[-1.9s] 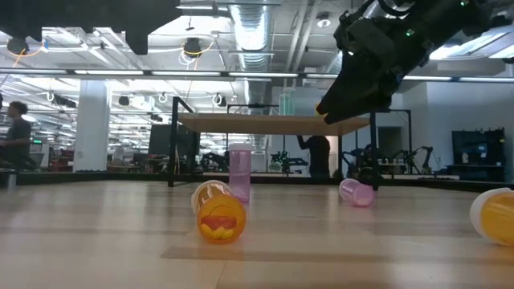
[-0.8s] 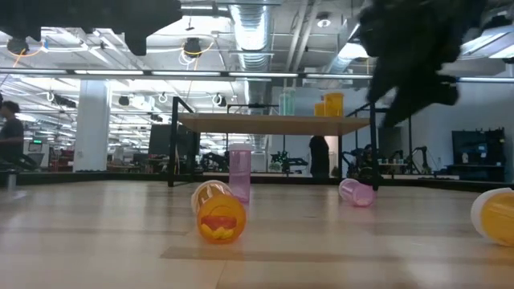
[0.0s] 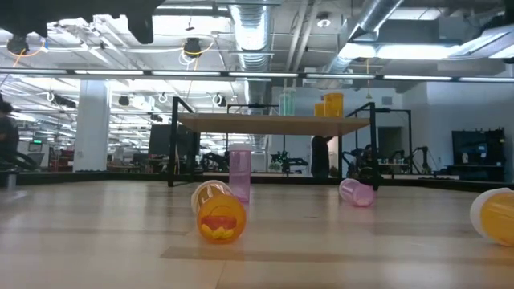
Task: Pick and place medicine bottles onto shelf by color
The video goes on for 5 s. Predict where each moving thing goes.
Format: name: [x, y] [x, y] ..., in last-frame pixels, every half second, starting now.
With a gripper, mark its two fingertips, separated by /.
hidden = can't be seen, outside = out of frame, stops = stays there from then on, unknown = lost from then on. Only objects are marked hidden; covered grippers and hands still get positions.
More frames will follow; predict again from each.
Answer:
small orange pill bottle: hidden hidden hidden hidden hidden hidden hidden [322, 54] [294, 62] [265, 69] [255, 58]
robot's left gripper: outside outside outside outside outside outside outside [178, 2]/outside [179, 24]/[177, 14] [180, 30]/[179, 21] [186, 40]/[185, 32]
robot's right gripper: outside outside outside outside outside outside outside [295, 16]/[297, 32] [272, 18]/[275, 27] [259, 55]/[263, 62] [260, 69]/[264, 76]

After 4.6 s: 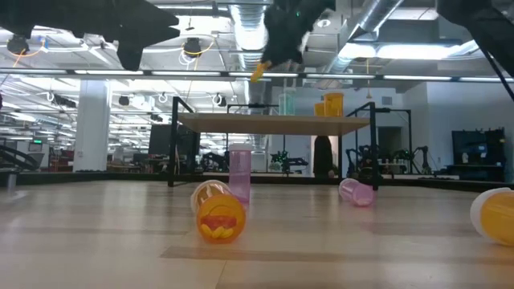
small orange pill bottle: [259, 71] [254, 55] [250, 40] [246, 30] [246, 29] [246, 27] [246, 27] hidden hidden hidden hidden
robot's left gripper: [179, 32]/[178, 23] [192, 44]/[192, 34] [231, 49]/[236, 30] [254, 58]/[258, 39] [257, 46]/[258, 41] [257, 46]/[257, 40] [254, 25]/[253, 17] outside outside outside outside
robot's right gripper: [262, 64]/[266, 70] [257, 65]/[261, 73] [255, 31]/[254, 44] [254, 14]/[253, 30] [252, 14]/[251, 30] [264, 15]/[264, 37] outside outside outside outside outside

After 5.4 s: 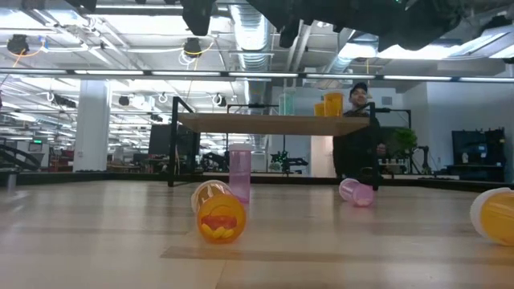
small orange pill bottle: hidden hidden hidden hidden hidden [230, 1] [230, 2] [231, 9] [232, 15] stops
robot's left gripper: outside outside outside outside outside [246, 2]/outside [246, 5]/outside [222, 18]/outside [233, 5]/outside [240, 10]/outside [242, 10]/outside
robot's right gripper: outside outside outside outside outside outside outside outside/[225, 11] [223, 1]/[225, 16] stops

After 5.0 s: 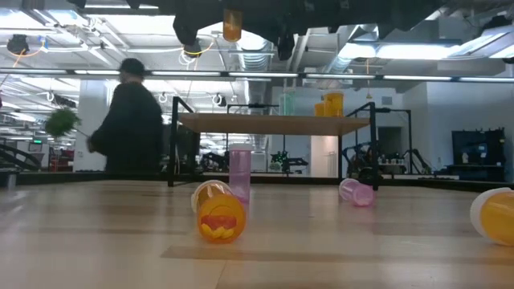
small orange pill bottle: [232, 17] [232, 18] [233, 17] [239, 22] [245, 47] [252, 83] [253, 95] [252, 103] [250, 107] stops
robot's left gripper: [242, 10]/outside [241, 6]/outside [241, 4]/outside [243, 12]/[244, 2] [246, 33]/[249, 28] [254, 72]/[258, 69] [260, 104]/[264, 103] [254, 108]/[259, 107] [248, 104]/[254, 103] [248, 107]/[253, 106] [241, 110]/[252, 108]
robot's right gripper: [223, 3]/[225, 19] [223, 4]/[225, 19] outside/[225, 19] [254, 4]/[255, 34] [286, 18]/[287, 42] outside/[317, 22] outside/[334, 16] outside/[332, 18] stops

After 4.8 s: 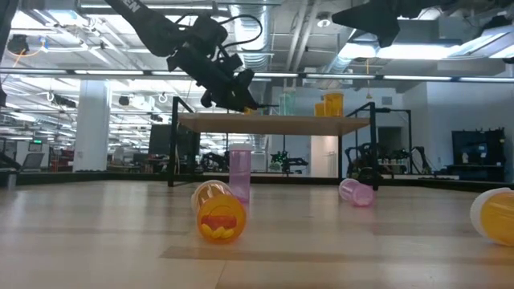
robot's left gripper: [246, 111]/[255, 109] [227, 96]/[236, 94] [213, 35]/[215, 25] [200, 40]/[192, 25] [236, 61]/[223, 44] [242, 63]/[231, 49] [242, 64]/[232, 50] [243, 67]/[233, 55] stops
robot's right gripper: outside/[332, 20] outside/[332, 21] outside/[333, 22] [330, 7]/[327, 35] [326, 15]/[324, 44] [384, 3]/[375, 54] [429, 74]/[431, 134] [485, 122]/[498, 152] outside outside outside

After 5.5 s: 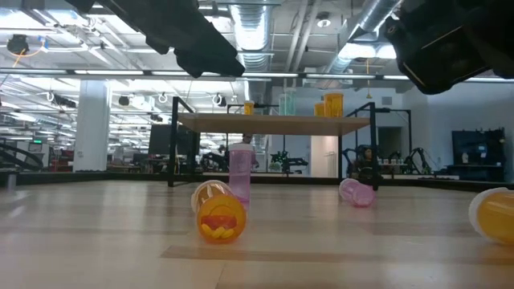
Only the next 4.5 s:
large orange pill bottle with white cap: [500, 217] [488, 217] [492, 214] [496, 211] [500, 209] [502, 208] [492, 196] [451, 161] [387, 116] [323, 72]
robot's left gripper: [241, 70]/[233, 57] [240, 73]/[231, 60] [238, 75]/[230, 62] [238, 74]/[230, 62] [238, 75]/[230, 62] [238, 74]/[230, 62] [239, 75]/[231, 64] [232, 59]/[224, 47] outside outside
robot's right gripper: [499, 232]/outside [478, 216]/outside [469, 213]/[504, 222] outside outside outside outside [441, 121]/[445, 125] [309, 1]/[315, 13] [304, 61]/[310, 66]

